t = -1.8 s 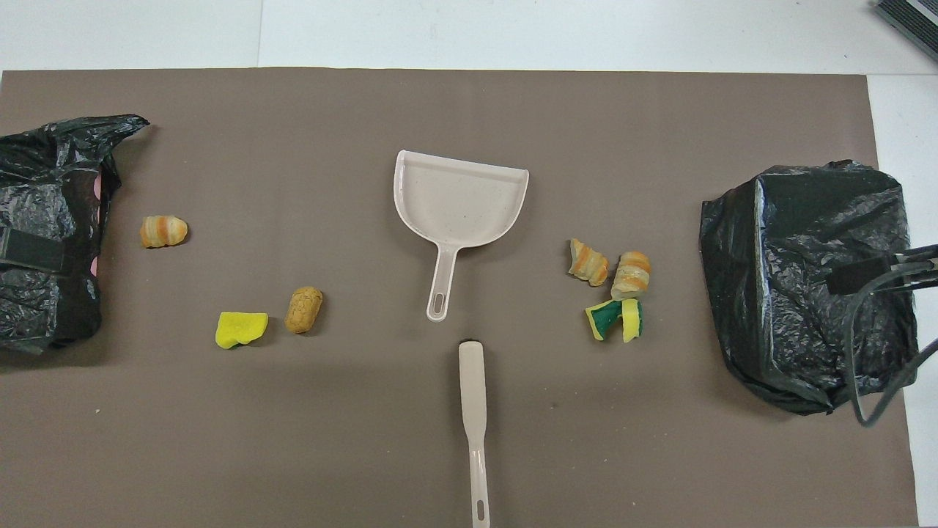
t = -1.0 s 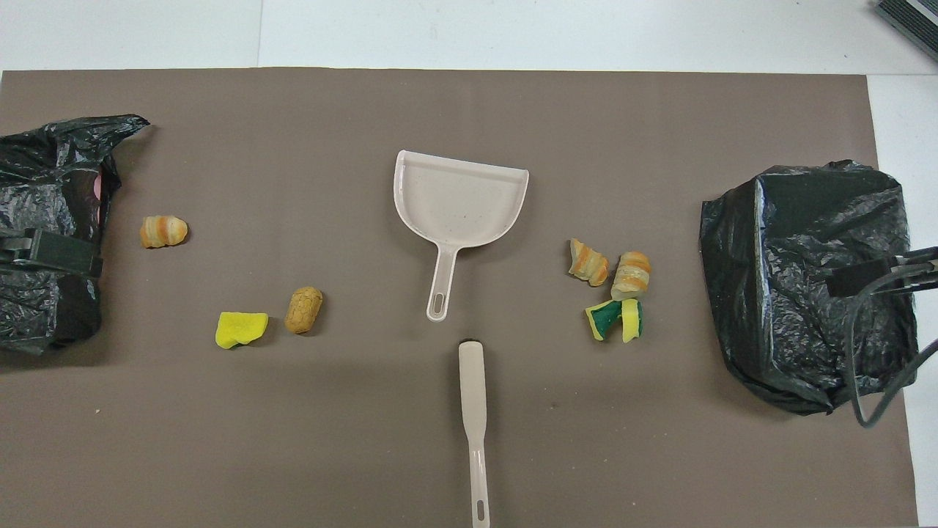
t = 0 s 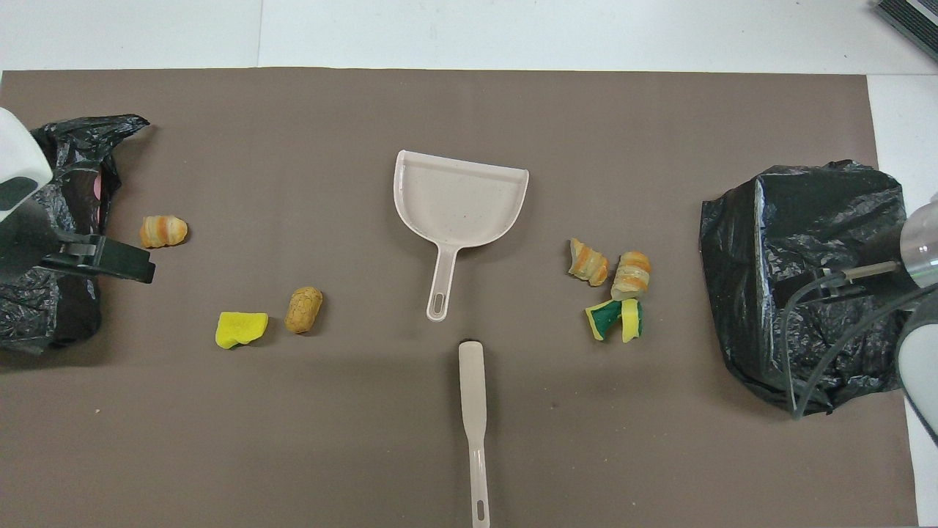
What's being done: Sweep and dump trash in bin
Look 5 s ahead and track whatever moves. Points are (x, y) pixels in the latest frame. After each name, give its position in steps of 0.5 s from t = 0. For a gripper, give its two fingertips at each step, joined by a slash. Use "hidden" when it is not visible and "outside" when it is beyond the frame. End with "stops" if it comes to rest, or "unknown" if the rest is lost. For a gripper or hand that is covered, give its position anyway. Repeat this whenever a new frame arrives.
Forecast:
beige hand brush: (475, 427) (475, 427) (475, 427) (475, 427) (475, 427) (475, 427) (475, 427) (476, 428) (435, 412) (349, 361) (284, 326)
left gripper: (152, 258)/(150, 282) (246, 276)/(241, 299) (329, 300)/(325, 321) (376, 331)/(372, 350) (454, 398)/(448, 417) (462, 437)/(470, 446) (468, 472)/(488, 472) (464, 468)/(480, 469) (424, 454)/(440, 455) (337, 395)/(354, 397) (270, 355)/(287, 358)
right gripper: (777, 285)/(780, 307) (764, 285)/(767, 307) (764, 285)/(767, 307) (764, 285)/(767, 307) (764, 285)/(767, 307) (764, 285)/(767, 307) (764, 285)/(767, 307) (758, 284)/(761, 306) (713, 282)/(716, 304) (600, 267)/(604, 289) (523, 257)/(529, 278)

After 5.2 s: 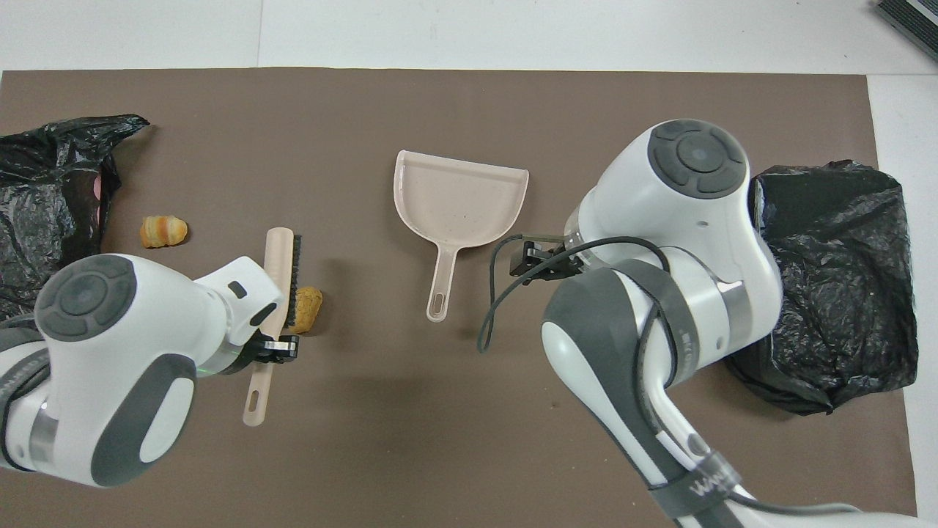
beige dustpan: (459, 211) (459, 211) (456, 211) (438, 212) (420, 220) (415, 276) (399, 323) (396, 335) (406, 346) stops
beige hand brush: (273, 320) (164, 281) (134, 260) (182, 288) (178, 291) (193, 323) (227, 336) (242, 331) (239, 315) (251, 319) (328, 352)
striped pastry piece: (164, 230) (164, 230) (173, 235) (242, 270) (262, 280) (262, 280) (269, 279) (289, 277) (296, 277) (305, 280) (382, 305)
yellow sponge piece: hidden (240, 329) (240, 329) (240, 329) (240, 329) (240, 329) (266, 329) (282, 332) (286, 330) (291, 333) (335, 357)
brown nugget: (303, 309) (303, 309) (303, 309) (303, 309) (303, 309) (303, 309) (307, 310) (319, 311) (321, 311) (326, 315) (370, 349)
left gripper: (256, 349)/(274, 352) (145, 308)/(163, 312) (111, 282)/(127, 290) (155, 306)/(170, 316) (155, 309)/(172, 317) (180, 343)/(197, 345) (215, 357)/(232, 359) (230, 354)/(246, 357) (223, 340)/(239, 345) (236, 342)/(252, 347) (312, 373)/(329, 379)
right gripper: (511, 255)/(517, 276) (453, 258)/(473, 270) (434, 273)/(454, 276) (432, 277)/(449, 277) (442, 289)/(456, 286) (482, 315)/(480, 325) (475, 339)/(470, 353) (470, 354)/(464, 368) (479, 365)/(473, 380) stops

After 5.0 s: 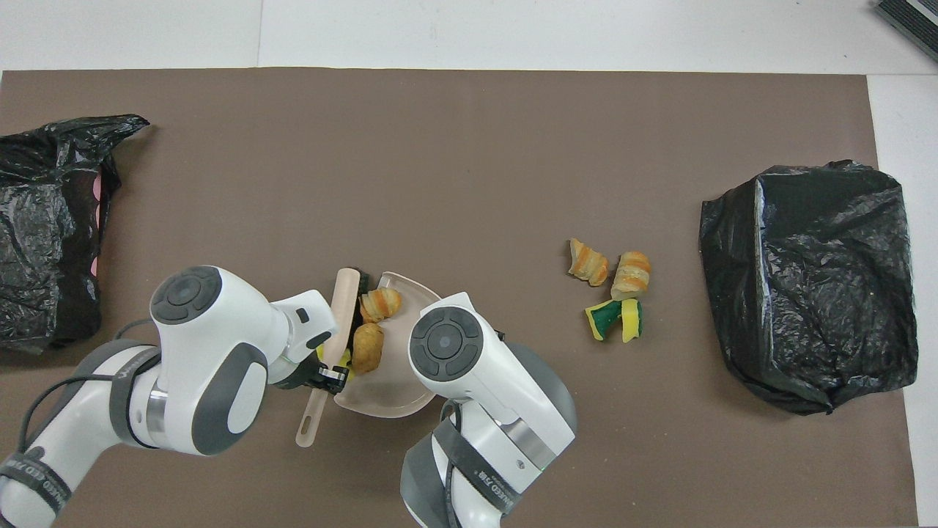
beige dustpan: (406, 346) (408, 348) (409, 350) (409, 351) (409, 351) (409, 351) (409, 351) (450, 317) (572, 266) (703, 259) (836, 270)
beige hand brush: (331, 352) (300, 347) (274, 368) (287, 400) (338, 395) (363, 375) (352, 361) (322, 347) (348, 355) (391, 389) (413, 415)
striped pastry piece: (380, 304) (402, 316) (415, 323) (415, 323) (415, 323) (417, 321) (418, 320) (464, 288) (587, 238) (709, 230) (840, 236)
yellow sponge piece: (336, 356) (327, 363) (322, 367) (327, 367) (369, 367) (396, 360) (389, 354) (423, 315) (543, 263) (671, 262) (809, 279)
brown nugget: (366, 348) (404, 365) (426, 375) (427, 375) (427, 375) (427, 375) (427, 375) (471, 342) (594, 296) (724, 290) (862, 298)
left gripper: (315, 374)/(331, 380) (286, 366)/(303, 369) (265, 384)/(282, 385) (281, 417)/(298, 416) (331, 416)/(348, 417) (354, 397)/(371, 397) (343, 383)/(361, 383) (315, 369)/(332, 369) (343, 379)/(360, 376) (386, 415)/(403, 412) (407, 438)/(425, 436)
right gripper: (479, 365)/(473, 380) (481, 366)/(476, 381) (484, 366)/(479, 381) (485, 365)/(481, 380) (485, 365)/(481, 380) (485, 365)/(481, 380) (485, 365)/(481, 380) (537, 345)/(530, 359) (679, 310)/(670, 326) (828, 302)/(820, 319) outside

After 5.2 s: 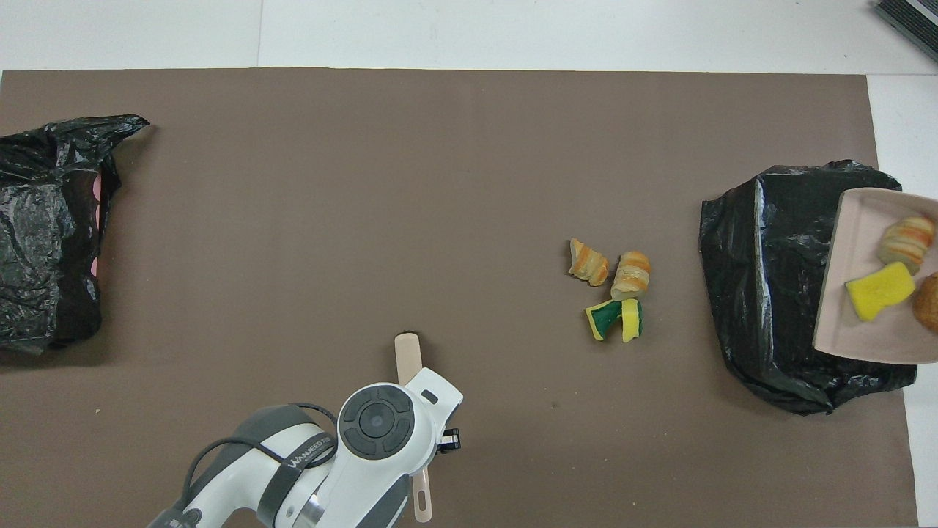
beige dustpan: (901, 279) (909, 286) (896, 289) (894, 296) (908, 296) (871, 285) (687, 225) (542, 210) (449, 197) (418, 197) (418, 204)
striped pastry piece: (907, 242) (909, 246) (817, 262) (785, 270) stops
yellow sponge piece: (879, 290) (895, 296) (830, 306) (830, 305) (832, 304) (832, 304) hidden (832, 304) stops
brown nugget: (932, 304) (936, 301) (842, 307) (807, 309) (800, 314) (800, 314) hidden (800, 314) stops
left gripper: (409, 441)/(427, 440) (402, 357)/(403, 377) (245, 288)/(243, 313) (154, 263)/(151, 288) (106, 233)/(103, 258) stops
right gripper: outside outside outside outside outside outside (751, 321)/(766, 309) (562, 293)/(579, 288) (447, 265)/(464, 264) (408, 260)/(425, 260) (408, 263)/(428, 263)

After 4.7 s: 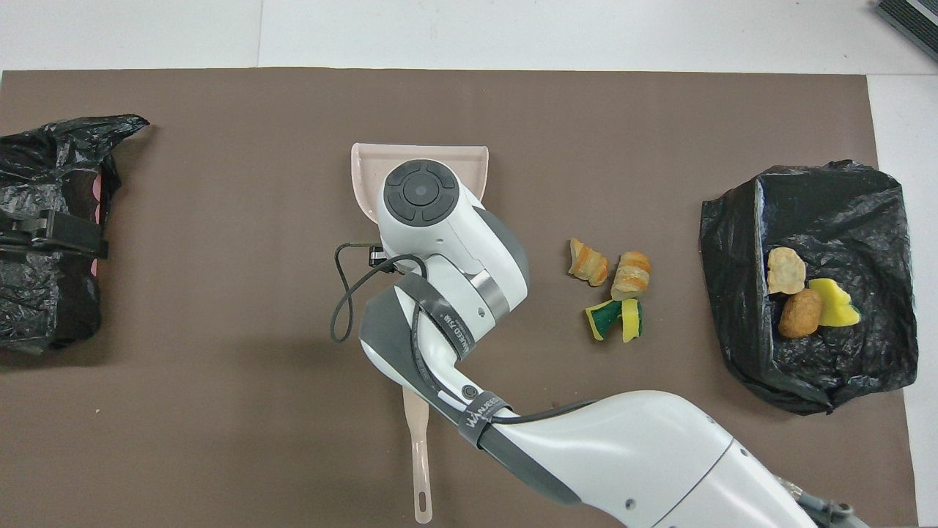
beige hand brush: (418, 422) (418, 422) (418, 422) hidden hidden (418, 422) (418, 422) (421, 425) (457, 427) (562, 404) (653, 363)
left gripper: (107, 232)/(104, 257) (107, 232)/(104, 257) (109, 233)/(106, 258) (166, 217)/(164, 241) (273, 210)/(271, 232) (385, 223)/(383, 244) (443, 253)/(434, 270) (437, 268)/(412, 272) (429, 274)/(410, 274) (422, 272)/(405, 270) (393, 267)/(377, 261)
right gripper: (410, 263)/(427, 263) (406, 264)/(429, 264) (400, 285)/(427, 285) (390, 390)/(420, 390) (399, 448)/(426, 448) (408, 468)/(433, 468) (411, 467)/(429, 467) (416, 468)/(432, 467) (454, 469)/(471, 466) (558, 452)/(576, 450) (652, 409)/(670, 406)

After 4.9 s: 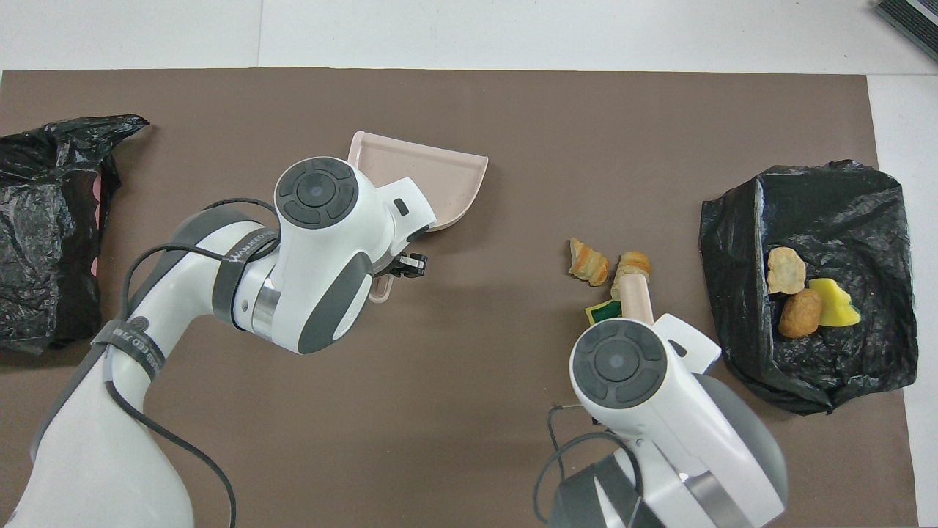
beige dustpan: (412, 197) (412, 199) (419, 262) (439, 306) (443, 318) (447, 330) (447, 330) (447, 323) (447, 321) (447, 321) (432, 299)
beige hand brush: (645, 368) (680, 345) (690, 340) (614, 365) (560, 382) (507, 400) (560, 359) (615, 274) (570, 306) (552, 321) (547, 336)
striped croissant piece: (588, 263) (588, 263) (588, 263) (560, 250) (556, 246) (551, 244) (551, 243) (551, 243) (506, 279) (492, 289) (470, 270)
striped pastry piece: (632, 274) (632, 274) (632, 274) (573, 283) (549, 279) (525, 276) (525, 276) (525, 276) (491, 312) (478, 321) (454, 308)
yellow-green sponge piece: (602, 318) (602, 318) (602, 318) (526, 318) (489, 304) (452, 289) (451, 289) (447, 280) (446, 279) (446, 279) (419, 263)
yellow-green sponge piece: hidden (632, 320) (632, 320) (578, 304) (524, 321) (470, 338) (492, 336) (499, 327) (469, 354) (455, 356) (436, 339)
left gripper: (397, 265)/(381, 261) (378, 270)/(365, 261) (349, 305)/(340, 292) (369, 338)/(363, 324) (371, 347)/(366, 332) (372, 355)/(368, 340) (372, 355)/(368, 340) (375, 353)/(369, 338) (375, 352)/(369, 337) (375, 352)/(369, 337) (355, 338)/(348, 324)
right gripper: (643, 417)/(661, 414) (680, 386)/(697, 383) (692, 377)/(708, 373) (612, 400)/(629, 397) (558, 415)/(574, 413) (504, 431)/(520, 428) (565, 401)/(581, 395) (625, 309)/(639, 301) (580, 338)/(595, 329) (562, 353)/(577, 344) (553, 375)/(569, 368)

